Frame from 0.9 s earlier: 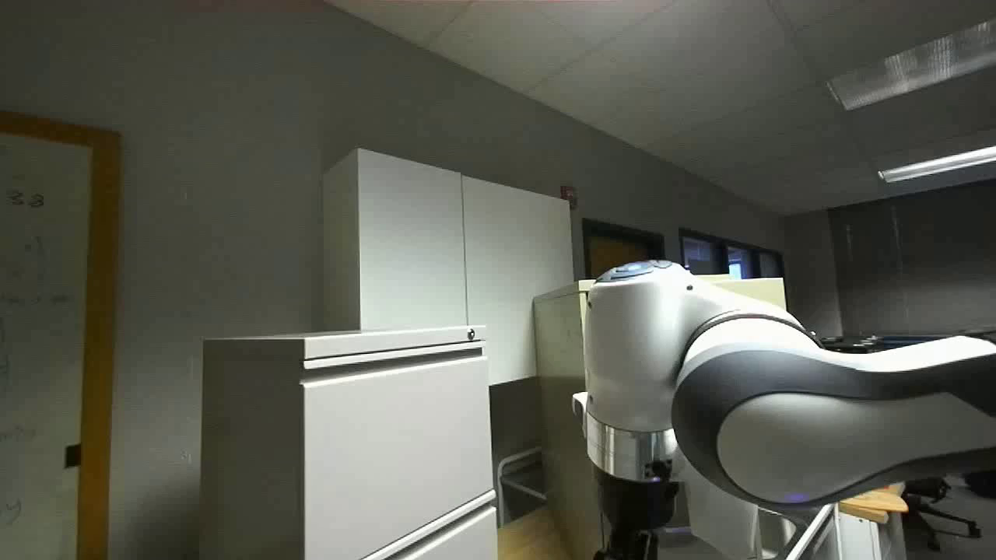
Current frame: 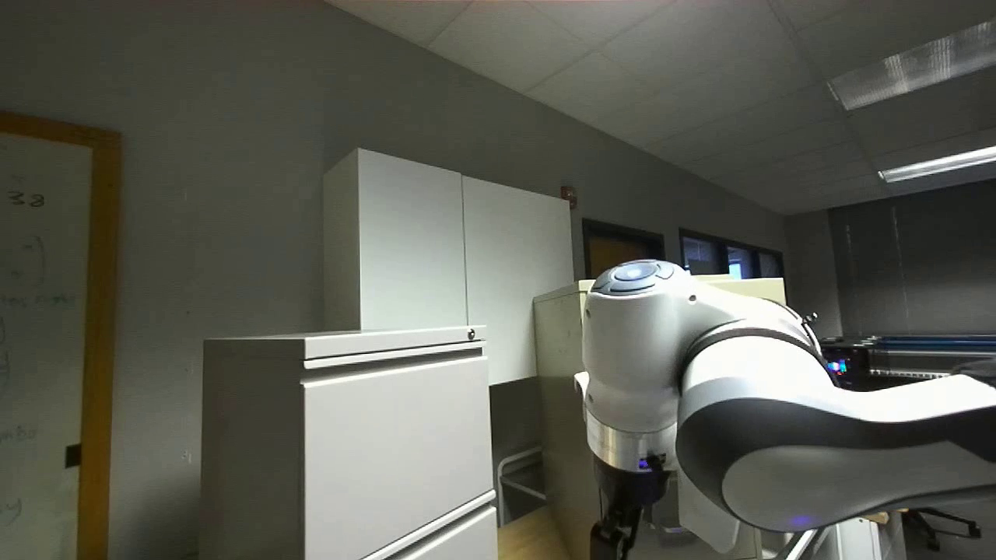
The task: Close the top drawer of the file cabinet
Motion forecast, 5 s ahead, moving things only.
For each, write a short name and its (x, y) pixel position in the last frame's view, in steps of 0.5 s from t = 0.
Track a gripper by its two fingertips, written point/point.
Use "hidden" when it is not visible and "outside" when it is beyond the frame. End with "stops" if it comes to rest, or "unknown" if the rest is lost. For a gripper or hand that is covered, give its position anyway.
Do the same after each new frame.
beige file cabinet drawer: (686, 361) (686, 361) (686, 361) (686, 361) (686, 361) (683, 360) (678, 359) (671, 357) (664, 356) (658, 354) (653, 354)
gripper: (645, 515)/outside (658, 434)/(645, 454) (672, 382)/(671, 383) (666, 374)/(666, 374) (654, 384)/(654, 384) (652, 383)/(652, 384) (646, 381)/(646, 381) (642, 385)/(642, 385) (637, 384)/(636, 384) (632, 382)/(632, 382) (628, 380)/(628, 380)

